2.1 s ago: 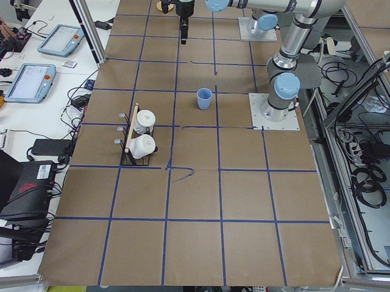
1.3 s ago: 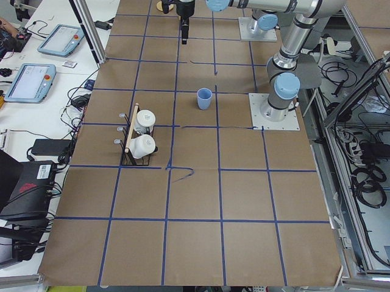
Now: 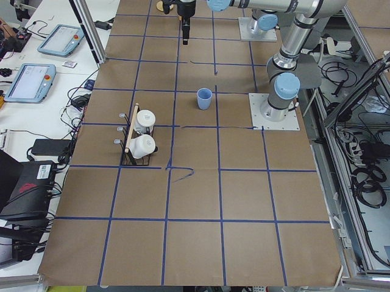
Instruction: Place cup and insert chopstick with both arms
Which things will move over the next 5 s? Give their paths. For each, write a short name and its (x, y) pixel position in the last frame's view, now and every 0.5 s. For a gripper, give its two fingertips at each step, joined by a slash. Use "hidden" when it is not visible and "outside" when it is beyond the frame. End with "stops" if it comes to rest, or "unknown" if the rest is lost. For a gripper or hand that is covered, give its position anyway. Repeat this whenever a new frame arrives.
light blue cup: (204, 99) (204, 99) (204, 99) (204, 99) (200, 94) (192, 87) (184, 78) (176, 67) (167, 57) (165, 54) (165, 54)
robot's left gripper: (185, 45)/(185, 33) (185, 51)/(185, 39) (194, 77)/(194, 64) (203, 94)/(203, 83) (205, 94)/(205, 90) (195, 85)/(195, 84) (177, 66)/(177, 65) (165, 49)/(165, 48) (166, 47)/(166, 47) (166, 49)/(166, 44) (156, 44)/(157, 31)

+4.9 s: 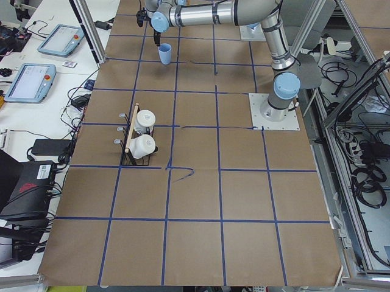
pink chopstick: hidden hidden hidden hidden hidden (174, 17) (171, 24) (169, 30) (170, 36) (170, 40) (171, 46)
robot's left gripper: (159, 46)/(159, 35) (159, 37)/(160, 24) (178, 42)/(178, 29) (185, 48)/(185, 35) (189, 44)/(189, 31) stops
robot's right gripper: outside outside outside outside outside (182, 6)/(182, 5) (178, 13)/(178, 12) (179, 22)/(179, 21) (179, 27)/(179, 26) (178, 32)/(178, 31) (178, 34)/(178, 32)

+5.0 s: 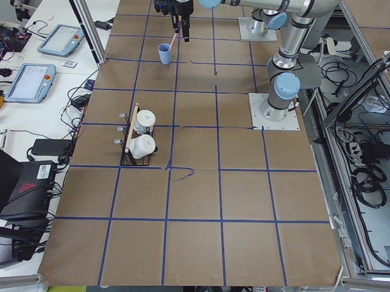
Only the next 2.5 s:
robot's right gripper: (178, 34)/(178, 32) (175, 36)/(175, 30) (167, 21)/(166, 14) outside outside outside

